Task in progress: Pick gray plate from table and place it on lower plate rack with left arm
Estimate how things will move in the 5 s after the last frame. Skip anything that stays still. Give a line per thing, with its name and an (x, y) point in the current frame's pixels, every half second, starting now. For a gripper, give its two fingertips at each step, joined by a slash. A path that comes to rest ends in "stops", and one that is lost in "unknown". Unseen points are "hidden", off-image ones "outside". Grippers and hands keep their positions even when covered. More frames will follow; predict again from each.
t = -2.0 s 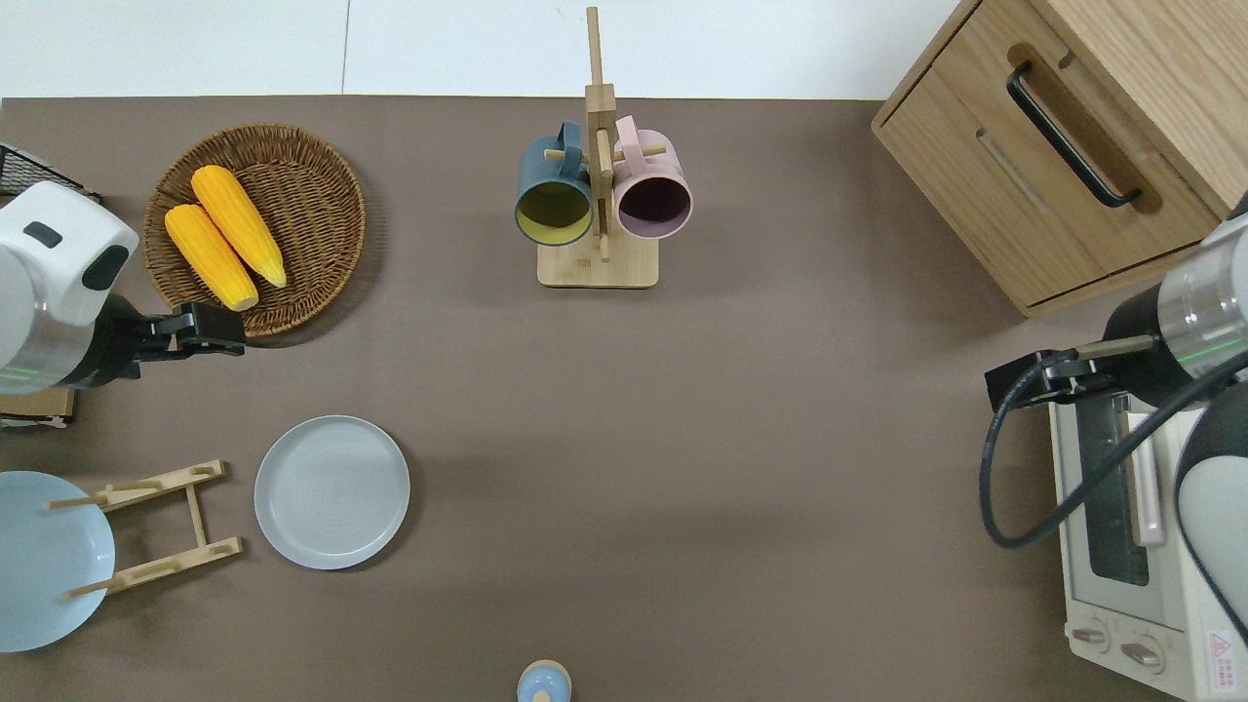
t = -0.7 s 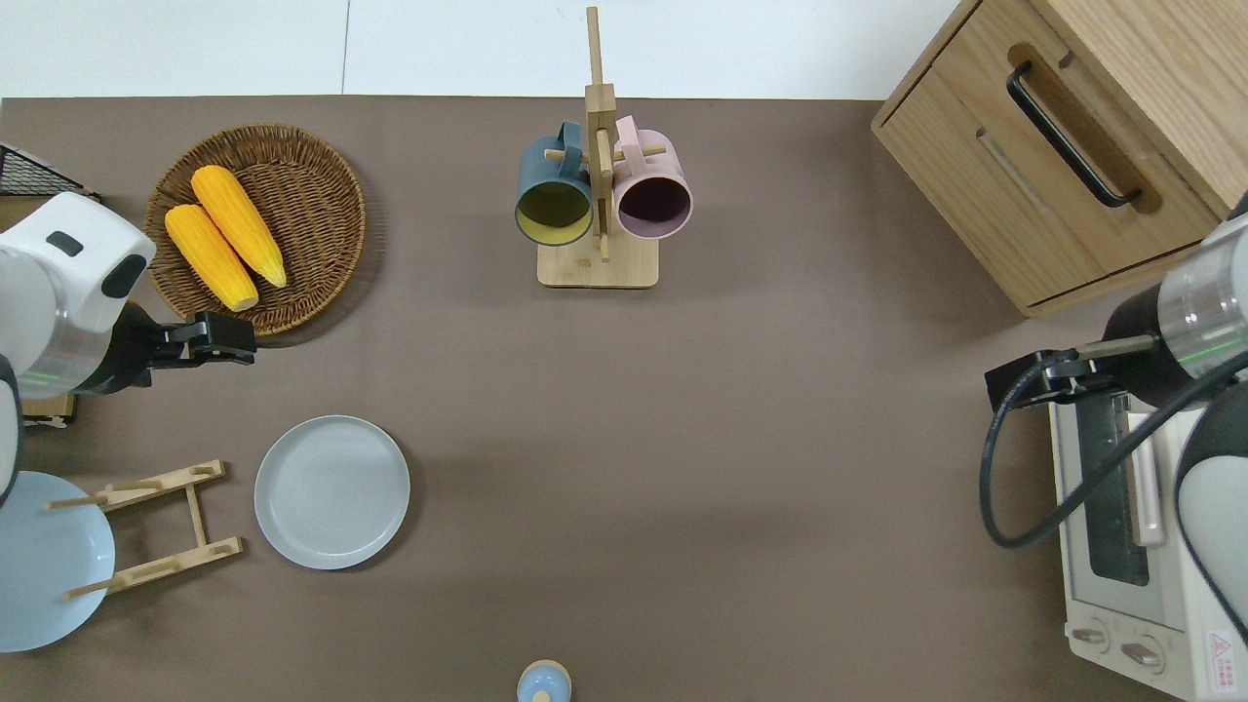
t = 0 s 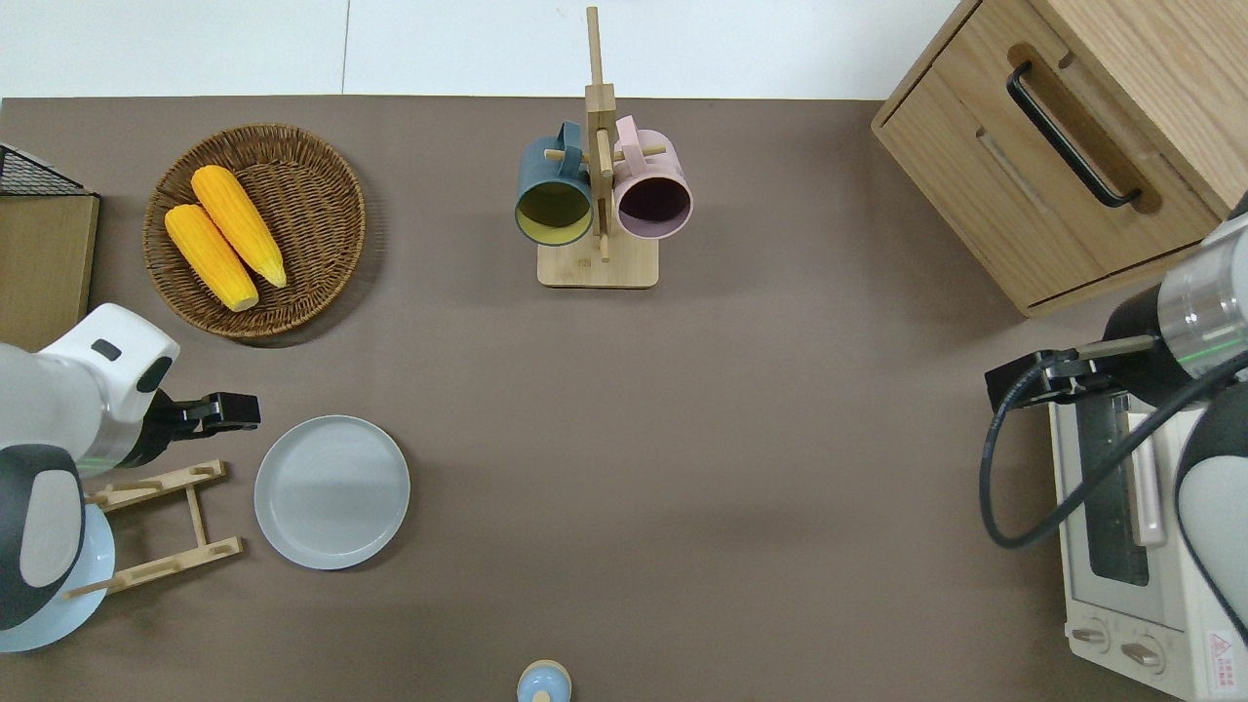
gray plate: (331, 491) (331, 491) (331, 491) (334, 491) (337, 490) (337, 489) (321, 464) (282, 444) (231, 458) (149, 486) (74, 521)
robot's left gripper: (250, 422)/(166, 442) (267, 478)/(188, 498) (285, 499)/(213, 519) (291, 504)/(245, 517) (273, 506)/(266, 507) (271, 505)/(268, 506) (255, 486)/(252, 486) (193, 463)/(190, 464) (134, 474)/(130, 475) (37, 501)/(32, 501) outside

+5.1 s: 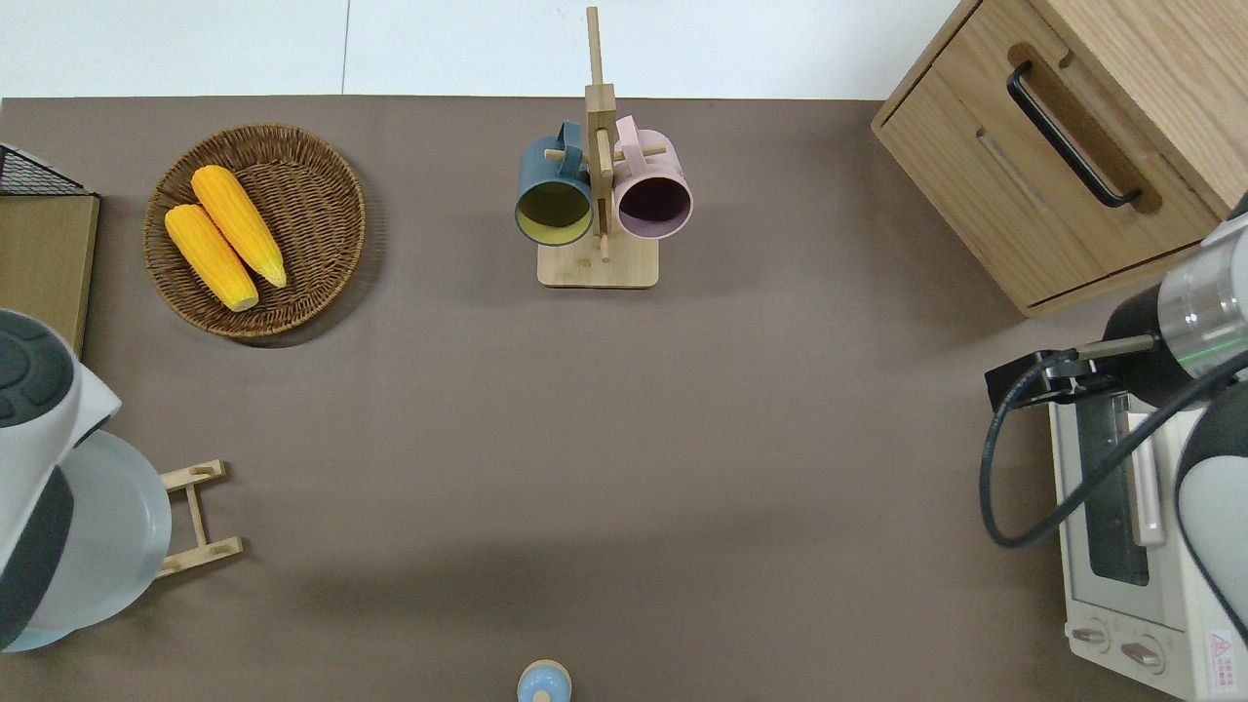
gray plate: (64, 526) hidden hidden hidden hidden hidden hidden (138, 525) stops
robot's left gripper: outside outside outside (26, 542)/(21, 543) (52, 532)/(48, 533) (64, 527)/(51, 531) (107, 514)/(12, 540) (136, 504)/(23, 527) (184, 461)/(70, 490) (228, 426)/(128, 452) (219, 370)/(119, 397)

